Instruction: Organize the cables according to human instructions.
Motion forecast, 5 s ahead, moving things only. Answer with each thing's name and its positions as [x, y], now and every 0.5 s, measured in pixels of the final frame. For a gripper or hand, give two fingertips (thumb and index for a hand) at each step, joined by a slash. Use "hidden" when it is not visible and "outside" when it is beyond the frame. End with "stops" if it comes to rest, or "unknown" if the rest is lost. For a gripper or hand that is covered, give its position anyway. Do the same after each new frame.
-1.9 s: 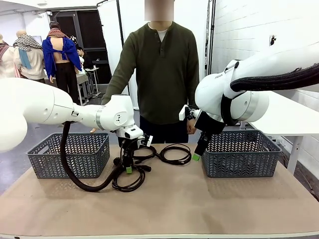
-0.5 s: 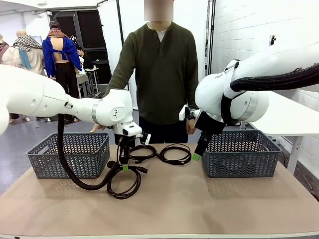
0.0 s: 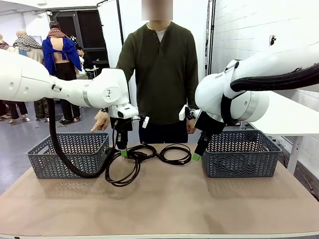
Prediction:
coiled black power cable: [124, 168] [105, 146] [86, 139] [85, 140] [85, 140] [83, 140] [81, 138] [81, 138] [81, 141] [81, 143] [80, 150]
hand on the left: [102, 126]/[91, 131] [138, 132]/[136, 134] [140, 132]/[138, 134] [139, 133]/[137, 135] [139, 134]/[137, 135] stops
robot's left gripper: [124, 155]/[125, 154] [108, 136]/[109, 134] [87, 128]/[88, 127] [87, 129]/[88, 127] [87, 129]/[88, 127] [84, 128]/[85, 127] [80, 128]/[81, 127] [81, 125]/[82, 124] [81, 128]/[81, 127] [81, 132]/[81, 131] [79, 135]/[79, 134]

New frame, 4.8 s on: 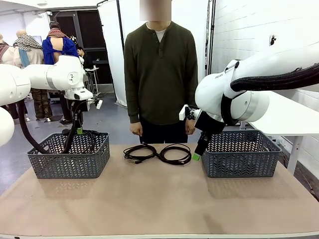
coiled black power cable: [81, 144] [79, 158] [78, 163] stops
hand on the right: [186, 133]/[189, 134] [186, 133]/[189, 134] [186, 133]/[189, 134] [186, 133]/[188, 135] [185, 133]/[188, 135] [185, 133]/[187, 135] [185, 133]/[188, 135] [186, 133]/[188, 135] [186, 133]/[189, 135] [188, 134]/[190, 136] [197, 132]/[202, 137]
robot's left gripper: [80, 133]/[81, 132] [78, 136]/[79, 134] [77, 132]/[79, 127] [76, 126]/[79, 120] [76, 127]/[79, 120] [76, 127]/[79, 120] [72, 120]/[75, 115] [70, 113]/[73, 108] [68, 122]/[72, 115] [70, 127]/[76, 119] [70, 127]/[76, 119]

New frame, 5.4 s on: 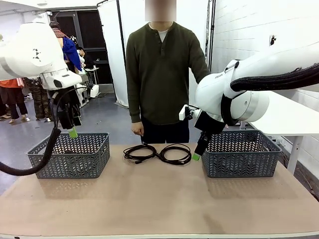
hand on the left: [143, 134]/[141, 135] [145, 133]/[143, 134] [147, 131]/[145, 132] [149, 127]/[147, 129] [147, 127]/[145, 129] [140, 131]/[138, 133] stops
robot's left gripper: [74, 136]/[79, 125] [83, 156]/[85, 146] [88, 166]/[90, 154] stops
robot's right gripper: [200, 147]/[194, 159] [200, 147]/[194, 159] [200, 147]/[194, 159] [200, 147]/[194, 159] [200, 147]/[194, 159] [200, 147]/[194, 159] [192, 138]/[185, 150] [176, 139]/[168, 149] [173, 139]/[166, 148] [173, 139]/[165, 148] [174, 146]/[166, 155]

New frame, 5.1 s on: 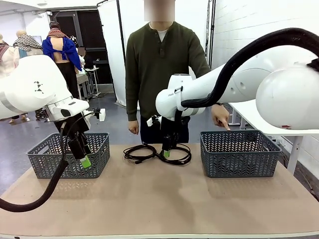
coiled black cable: [175, 155] [175, 155] [175, 155] [175, 155] [175, 155] [175, 155] [176, 154] [176, 154] [177, 149] [178, 133] [179, 121]
hand on the right: [220, 125]/[230, 130] [220, 125]/[230, 130] [220, 125]/[230, 130] [220, 125]/[230, 130] [220, 125]/[230, 130] [221, 125]/[230, 130] [221, 125]/[230, 130] [221, 125]/[230, 130] [221, 125]/[230, 131] [216, 127]/[224, 131] [195, 131]/[198, 133]
robot's right gripper: [173, 147]/[166, 156] [171, 152]/[164, 160] [171, 154]/[164, 162] [171, 155]/[164, 163] [171, 157]/[165, 166] [170, 159]/[164, 167] [170, 160]/[166, 165] [169, 161]/[168, 162] [172, 156]/[170, 157] [169, 139]/[168, 140] [176, 128]/[176, 129]

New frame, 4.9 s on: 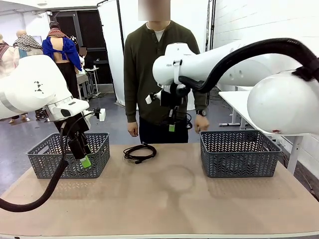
coiled black cable: [176, 121] [190, 118] [189, 119] [202, 121] [214, 123] [226, 128] [232, 134] [232, 141] [232, 157] stops
hand on the right: [196, 131]/[199, 133] [189, 130]/[191, 132] [187, 131]/[190, 132] stops
robot's right gripper: [173, 130]/[173, 131] [189, 126]/[189, 127] [188, 127]/[188, 128] [193, 126]/[193, 127] [215, 128]/[215, 129] [229, 138]/[230, 140] [235, 143]/[235, 144] [234, 145]/[234, 147] [233, 143]/[235, 147] [232, 134]/[235, 144] [232, 133]/[235, 143]

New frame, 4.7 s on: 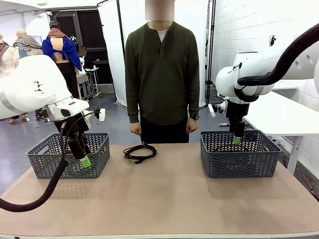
hand on the left: [141, 134]/[139, 135] [141, 134]/[139, 135] [141, 133]/[139, 135] [141, 133]/[139, 135] [142, 133]/[140, 135] [143, 133]/[140, 135] [143, 133]/[141, 135] [146, 131]/[143, 133] [150, 130]/[147, 131] [150, 131]/[148, 132] [145, 134]/[143, 135]
hand on the right: [187, 132]/[189, 133] [186, 131]/[189, 133] [187, 131]/[189, 132] [187, 132]/[190, 133] [188, 132]/[191, 134] [199, 128]/[203, 131] [221, 124]/[225, 126] [220, 127]/[228, 129] stops
robot's right gripper: [232, 133]/[235, 143] [232, 133]/[235, 143] [229, 126]/[230, 136] [220, 122]/[215, 132] [203, 127]/[195, 139] [195, 138]/[187, 151] [194, 139]/[187, 152] [195, 139]/[188, 152] [195, 139]/[188, 152] [195, 139]/[188, 152] [191, 136]/[186, 149]

